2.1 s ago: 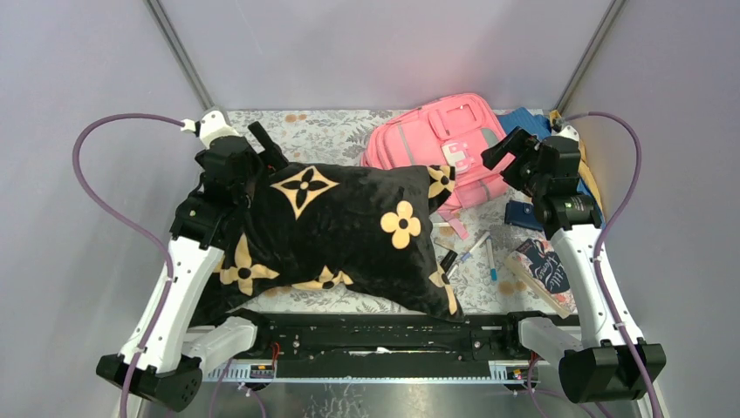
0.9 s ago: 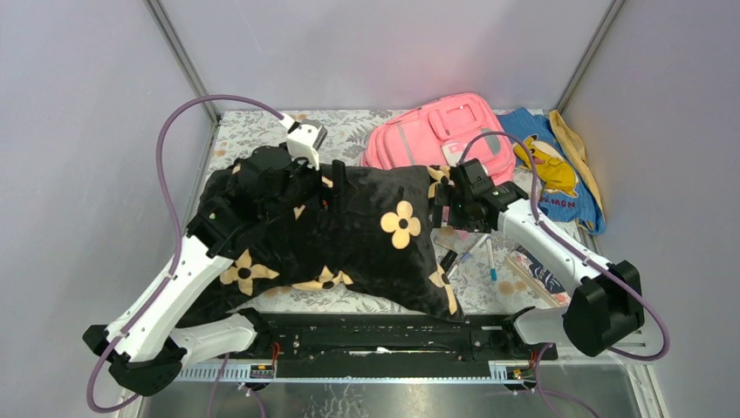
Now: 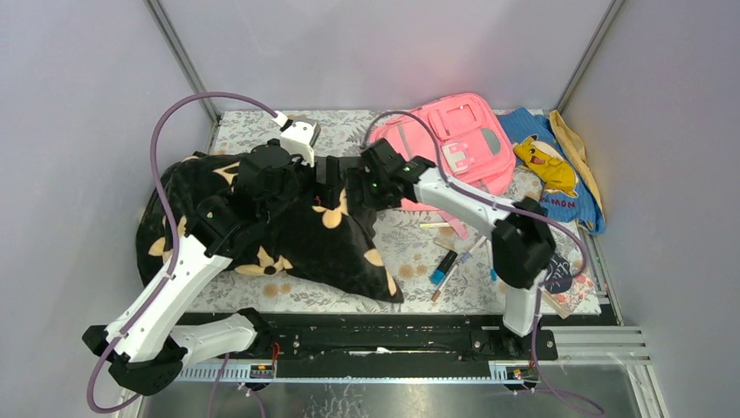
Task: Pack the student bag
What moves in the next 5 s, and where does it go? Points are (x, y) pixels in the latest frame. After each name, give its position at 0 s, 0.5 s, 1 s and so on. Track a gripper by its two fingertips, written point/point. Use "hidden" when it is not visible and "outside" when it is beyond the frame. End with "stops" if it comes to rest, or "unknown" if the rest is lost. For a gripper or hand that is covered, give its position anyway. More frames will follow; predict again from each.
black pillow with tan flowers: (269, 222) (268, 217) (268, 217) (258, 194) (253, 177) (254, 171) (250, 168) stops
robot's left gripper: (309, 171)/(345, 183) (317, 197)/(349, 212) (344, 255)/(370, 264) (331, 192)/(357, 187) (322, 131)/(348, 124) (326, 120)/(355, 120) (367, 154)/(394, 156) (336, 137)/(362, 131) (315, 140)/(342, 133) (302, 135)/(329, 122) (306, 157)/(331, 142)
robot's right gripper: (346, 210)/(375, 208) (386, 182)/(416, 185) (451, 197)/(483, 206) (459, 198)/(493, 206) (457, 203)/(491, 210) (451, 202)/(484, 208) (442, 199)/(475, 205) (434, 200)/(466, 205) (386, 177)/(416, 175) (375, 179)/(402, 172) (384, 167)/(384, 167)

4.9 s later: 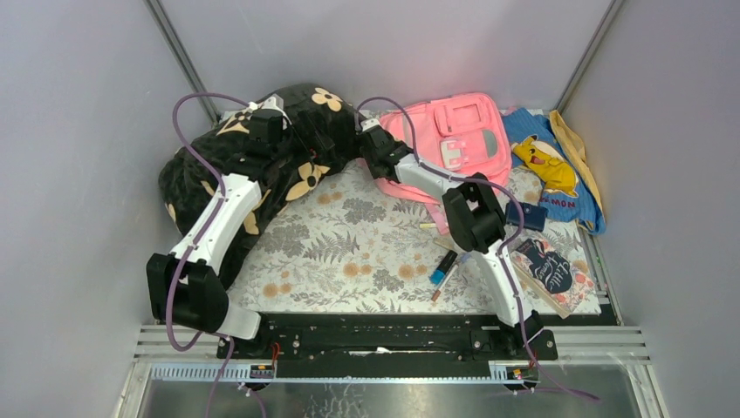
pink backpack: (442, 148) (450, 149) (452, 157) (443, 166) stops
robot's left gripper: (306, 156)/(331, 142) (317, 160)/(341, 147) (331, 164)/(354, 152) (327, 153)/(351, 142) (350, 173)/(375, 165) (338, 176)/(362, 164) (334, 174)/(357, 162) (334, 177)/(357, 165) (334, 179)/(357, 167) (332, 184)/(355, 172) (348, 168)/(368, 153)
robot's right gripper: (379, 170)/(386, 166) (399, 160)/(399, 160) (412, 166)/(412, 166) (372, 174)/(384, 169) (401, 172)/(423, 166) (382, 191)/(400, 184) (381, 184)/(394, 181) (384, 188)/(393, 185) (384, 199)/(394, 195) (391, 196)/(391, 196) (409, 166)/(409, 166)

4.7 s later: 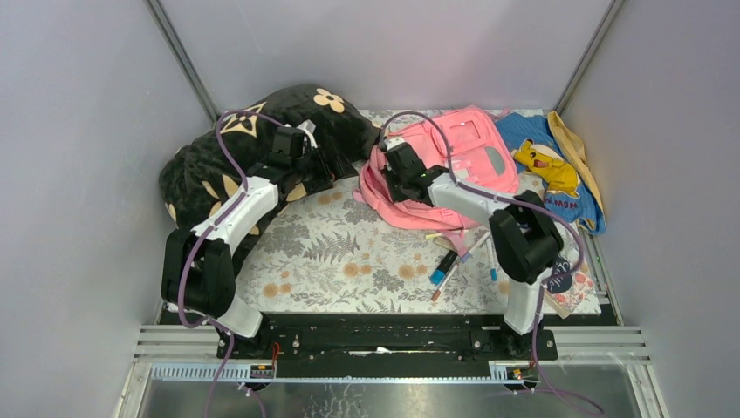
floral Little Women book: (550, 272) (550, 272) (550, 272) (550, 272) (550, 272) (550, 272) (550, 272) (548, 270) (543, 266) (533, 256) (523, 248)
white marker with teal cap: (491, 260) (491, 260) (491, 260) (491, 260) (491, 260) (491, 260) (491, 260) (490, 260) (477, 258) stops
robot's left gripper: (334, 184)/(357, 172) (360, 162)/(379, 146) (386, 160)/(401, 141) (408, 135)/(408, 135) (398, 150)/(416, 134) (443, 169)/(468, 171) (483, 233)/(506, 240) (500, 242)/(522, 250) (501, 248)/(523, 256) (492, 242)/(512, 249) (487, 235)/(499, 238)
robot's right gripper: (395, 192)/(395, 192) (409, 167)/(409, 167) (408, 173)/(408, 173) (424, 161)/(456, 158) (532, 216)/(558, 240) (562, 261)/(579, 291) (565, 269)/(575, 300) (575, 280)/(578, 312) (581, 282)/(581, 314) (562, 263)/(567, 292) (545, 256)/(553, 280)

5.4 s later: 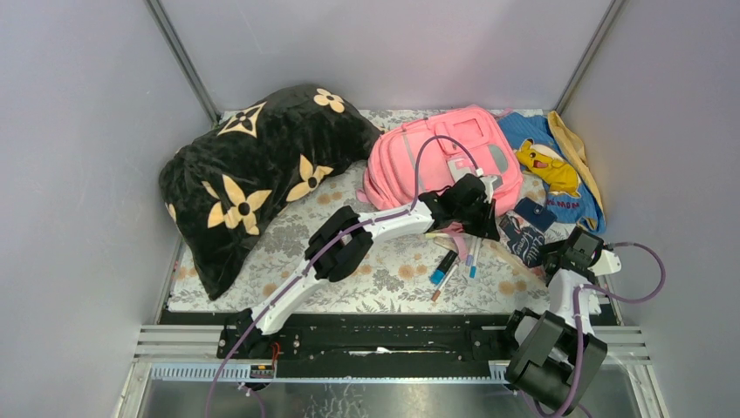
floral Little Women book: (523, 247) (495, 242) (442, 231) (389, 221) (348, 228) (342, 243) (341, 246) (338, 246) (336, 247) (336, 249) (350, 264)
robot's left gripper: (495, 235)/(495, 235) (511, 223)/(511, 223) (485, 179)/(485, 179) (383, 177)/(383, 177) (332, 221)/(332, 221) (309, 263)/(330, 243) (309, 234)/(337, 222) (325, 233)/(352, 228) (329, 240)/(356, 234) (318, 223)/(346, 217) (331, 249)/(358, 242)
robot's right gripper: (545, 253)/(553, 278) (547, 241)/(556, 272) (523, 201)/(533, 229) (458, 188)/(476, 207) (418, 207)/(441, 220) (391, 217)/(414, 226) (373, 236)/(395, 247) (363, 242)/(381, 257) (366, 242)/(374, 249) (366, 235)/(379, 243) (369, 244)/(383, 255)

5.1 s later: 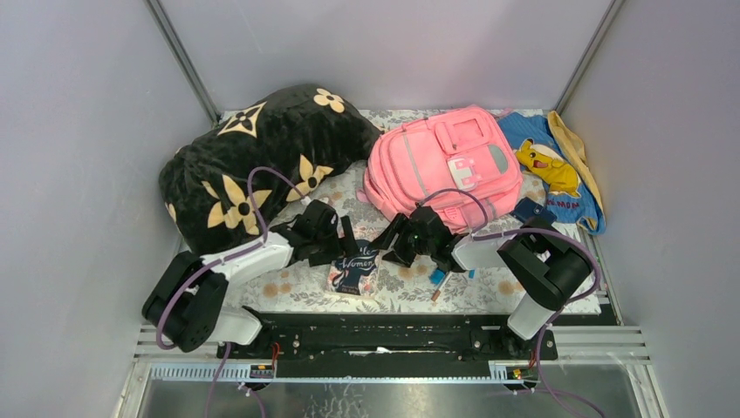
floral Little Women book: (354, 268) (356, 264) (357, 266) (356, 258) (349, 242) (346, 237) (343, 233) (325, 198) (314, 182) (320, 190) (337, 186)
robot's left gripper: (333, 260)/(360, 253) (338, 255)/(364, 247) (341, 250)/(369, 245) (315, 249)/(341, 236) (311, 265)/(332, 248) (318, 267)/(336, 251) (331, 255)/(344, 244) (323, 228)/(327, 224) (311, 195)/(317, 192) (313, 199)/(318, 196) (324, 195)/(329, 192)
robot's right gripper: (370, 245)/(383, 256) (375, 252)/(381, 256) (380, 253)/(381, 253) (379, 250)/(380, 251) (371, 233)/(372, 234) (365, 226)/(366, 228) (363, 227)/(363, 229) (362, 221)/(372, 231) (372, 175)/(391, 172) (371, 172)/(382, 169) (382, 162)/(382, 162)

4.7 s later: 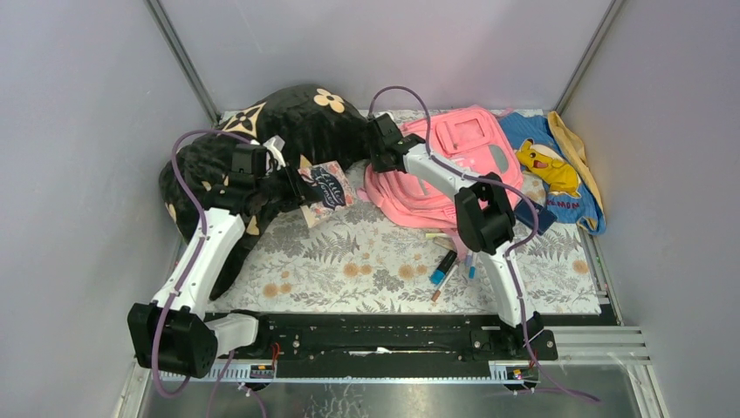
pink backpack: (444, 169) (439, 172) (434, 177) (432, 178) (431, 179) (431, 180) (431, 181) (430, 181) (431, 180) stops
floral Little Women book: (325, 192) (347, 182) (376, 177) (409, 178) (417, 182) (419, 189) (421, 192) (422, 193) hidden hidden hidden
robot's left gripper: (315, 200)/(321, 198) (333, 189)/(338, 187) (365, 180)/(368, 177) (412, 182)/(414, 178) (404, 191)/(420, 175) (385, 197)/(404, 187) (386, 199)/(405, 190) (359, 204)/(382, 196) (325, 212)/(350, 202) (376, 214)/(402, 216) (372, 197)/(395, 191)
robot's right gripper: (379, 167)/(379, 167) (388, 144)/(388, 144) (391, 142)/(391, 142) (388, 142)/(388, 142) (388, 144)/(388, 144) (386, 147)/(386, 147) (386, 153)/(386, 153) (388, 155)/(388, 155) (367, 177)/(394, 173) (484, 184)/(513, 198) (437, 192)/(465, 194)

